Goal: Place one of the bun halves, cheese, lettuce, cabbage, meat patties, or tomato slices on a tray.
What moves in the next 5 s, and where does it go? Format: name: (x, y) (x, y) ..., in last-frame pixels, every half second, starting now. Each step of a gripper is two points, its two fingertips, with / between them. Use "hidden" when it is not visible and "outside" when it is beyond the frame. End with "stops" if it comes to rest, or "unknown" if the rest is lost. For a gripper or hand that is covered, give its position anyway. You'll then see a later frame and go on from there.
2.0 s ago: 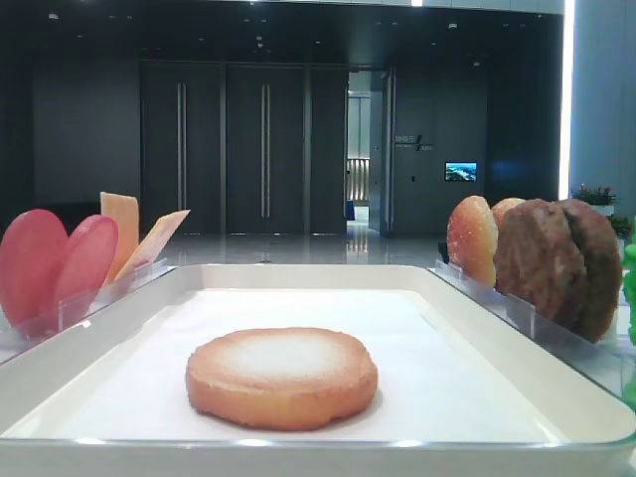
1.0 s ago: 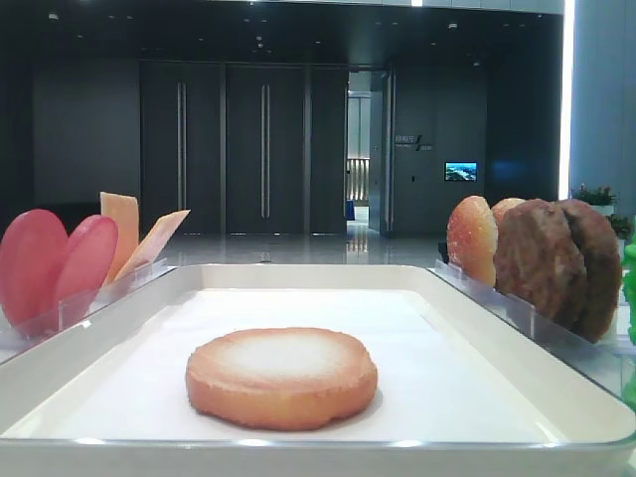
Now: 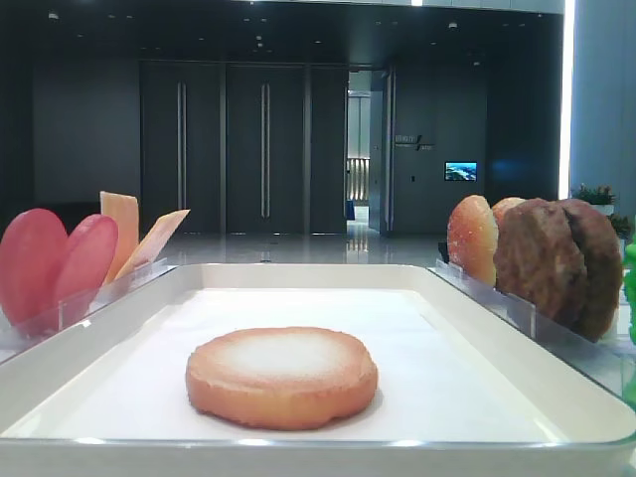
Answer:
green lettuce leaf: (631, 288) (631, 288) (631, 288) (631, 288) (631, 288) (631, 288) (631, 288) (631, 288) (631, 288) (631, 287) (624, 262)
black robot gripper: outside outside outside outside (622, 50)/(634, 55) (622, 51)/(634, 55) (629, 90)/(634, 97) (620, 95)/(634, 104) (634, 128)/(634, 139) outside outside

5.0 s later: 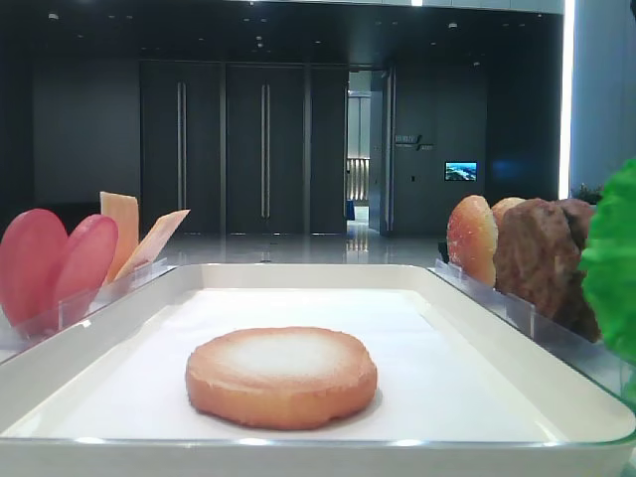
green lettuce leaf: (624, 262) (615, 239) (539, 142) (329, 110) (220, 176) (204, 225) (211, 271) (244, 293) (252, 296) (262, 303) (280, 335)
black robot gripper: outside outside (574, 35)/(592, 36) outside (221, 93)/(228, 132) (236, 131)/(249, 157) (240, 184)/(259, 197) (278, 210)/(313, 201) (289, 216)/(325, 204) (273, 209)/(339, 219) (281, 217)/(384, 253)

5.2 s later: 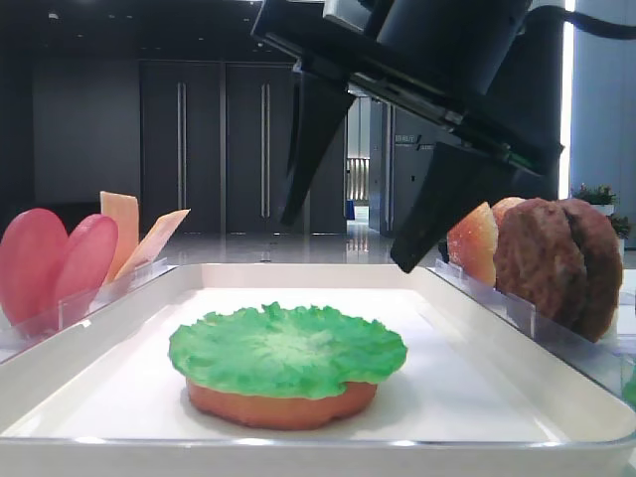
black robot gripper: (287, 223)/(403, 267) (317, 197)/(439, 236) (365, 96)/(483, 121) (410, 40)/(522, 56) (468, 21)/(563, 30) (558, 41)/(634, 45) outside outside outside outside outside

